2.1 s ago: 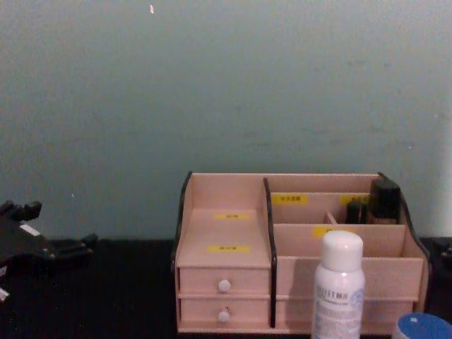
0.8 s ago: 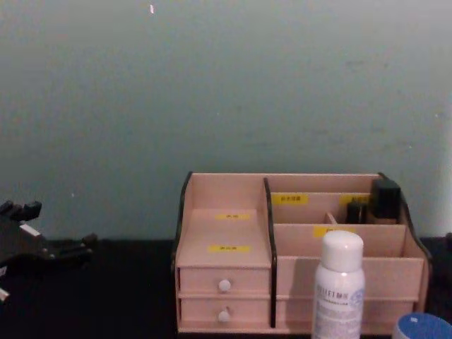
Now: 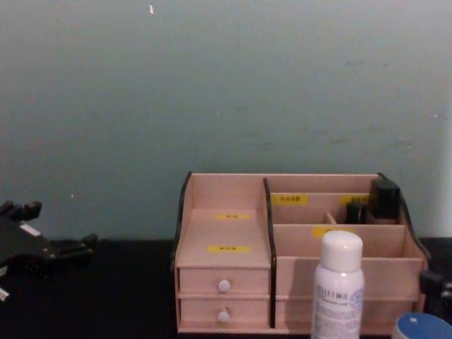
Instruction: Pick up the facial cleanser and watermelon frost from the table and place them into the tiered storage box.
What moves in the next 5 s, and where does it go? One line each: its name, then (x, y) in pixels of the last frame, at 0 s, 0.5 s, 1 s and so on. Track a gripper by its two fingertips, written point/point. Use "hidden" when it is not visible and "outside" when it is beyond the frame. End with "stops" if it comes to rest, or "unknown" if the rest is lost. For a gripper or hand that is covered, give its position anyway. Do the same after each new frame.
white spray bottle: (338, 312) (338, 312) (338, 312) (338, 312) (338, 312) (338, 312) (338, 312) (338, 312) (335, 275) (332, 178) (323, 138)
robot's right gripper: (424, 280)/outside (374, 318)/(407, 267) (346, 318)/(379, 275) (328, 312)/(362, 274) (319, 311)/(353, 275) (319, 311)/(353, 275) (323, 305)/(348, 278) (325, 302)/(346, 281) (326, 267)/(345, 248) (323, 154)/(345, 144) (310, 127)/(335, 118)

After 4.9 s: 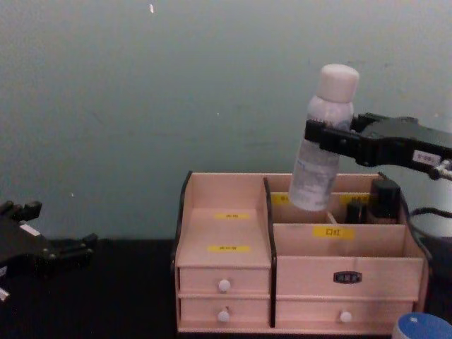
white spray bottle: (323, 138) (320, 142) (318, 157) (316, 175) (315, 188) (315, 194) (315, 196) (313, 199) stops
robot's right gripper: (312, 128)/(337, 119) (309, 133)/(335, 124) (306, 148)/(331, 139) (303, 167)/(327, 158) (302, 182)/(326, 174) (303, 186)/(327, 177) (299, 187)/(331, 175) (295, 188)/(336, 173) (322, 170)/(362, 151) (390, 214)/(425, 185) (429, 289)/outside

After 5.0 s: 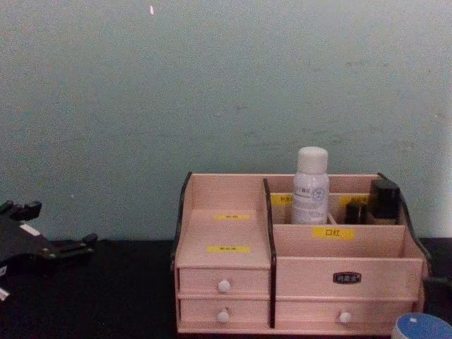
clear jar with blue lid: (420, 338) (420, 338) (420, 338) (420, 338) (420, 338) (420, 338) (420, 338) (420, 338) (420, 338) (405, 330) (382, 316)
robot's right gripper: (429, 289)/outside (433, 332)/outside outside outside outside/(447, 319) outside/(443, 321) outside/(442, 322) outside/(443, 322) outside/(438, 325) outside/(437, 326) outside/(430, 319)

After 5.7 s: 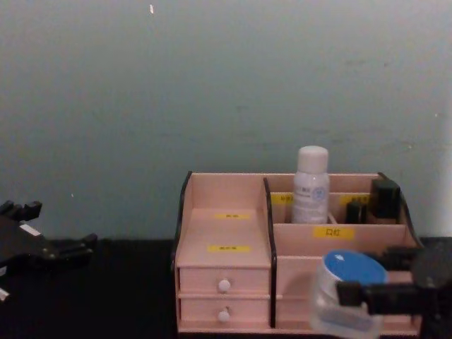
clear jar with blue lid: (349, 295) (296, 260) (260, 237) (232, 221) (225, 220) (223, 219) (225, 221) stops
robot's right gripper: (342, 290)/(358, 262) (289, 254)/(309, 228) (244, 224)/(265, 201) (221, 213)/(244, 192) (215, 214)/(237, 195) (213, 212)/(236, 195) (213, 216)/(237, 200) (215, 216)/(239, 201) (214, 218)/(241, 202) (212, 220)/(245, 200) (220, 185)/(254, 164)

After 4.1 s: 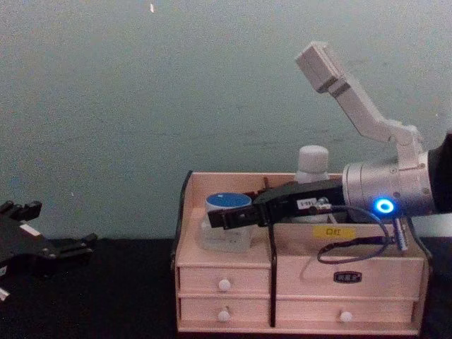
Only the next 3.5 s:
robot's right gripper: (213, 219)/(242, 201) (211, 219)/(244, 198) (226, 180)/(261, 159) (325, 209)/(351, 186) outside outside stops

